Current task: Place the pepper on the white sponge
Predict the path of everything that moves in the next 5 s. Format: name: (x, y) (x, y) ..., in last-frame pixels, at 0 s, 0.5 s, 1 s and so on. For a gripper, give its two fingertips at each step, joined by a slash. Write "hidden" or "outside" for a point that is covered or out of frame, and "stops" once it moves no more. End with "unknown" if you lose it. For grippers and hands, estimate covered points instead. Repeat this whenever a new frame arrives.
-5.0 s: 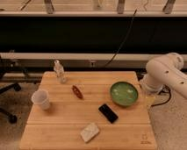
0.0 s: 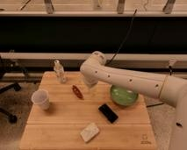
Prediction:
robot's right gripper: (92, 96)/(82, 80) (88, 96)/(79, 79) (85, 96)/(77, 79) (80, 96)/(73, 79) (80, 95)/(72, 80) (81, 95)/(73, 80) (82, 95)/(73, 80) (81, 94)/(72, 81) (78, 97)/(70, 83) (77, 98)/(72, 83) (78, 100)/(75, 85)

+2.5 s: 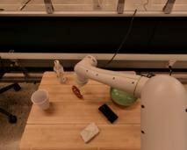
dark red pepper: (77, 92) (77, 92) (77, 92) (77, 92) (77, 92) (77, 92) (77, 92) (76, 93) (75, 91) (74, 88) (76, 90)
robot's right gripper: (81, 95)/(73, 80) (82, 95)/(73, 80) (81, 94)/(72, 81) (78, 97)/(70, 83) (77, 98)/(72, 83) (78, 100)/(75, 85) (77, 102)/(76, 87) (77, 102)/(76, 89) (77, 98)/(77, 93) (77, 92)/(77, 91) (77, 90)/(77, 89)

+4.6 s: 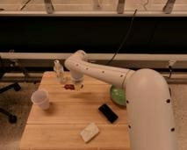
dark red pepper: (74, 87) (76, 91) (78, 96) (79, 101) (80, 106) (81, 112) (82, 117) (83, 118) (83, 120) (85, 123) (86, 126)
robot's right gripper: (77, 91)/(77, 90) (79, 91)/(78, 90) (82, 97)/(82, 96) (82, 102)/(81, 101) (83, 107)/(83, 105) (85, 113)/(85, 112) (86, 118)/(85, 116) (87, 121)/(87, 120) (88, 122)/(88, 121) (89, 124)/(89, 123) (90, 127)/(90, 126)

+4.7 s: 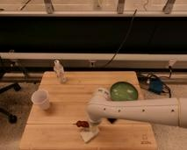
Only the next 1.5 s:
robot's right gripper: (90, 125)/(89, 124) (90, 128)/(90, 127) (91, 131)/(90, 126) (93, 137)/(90, 119)

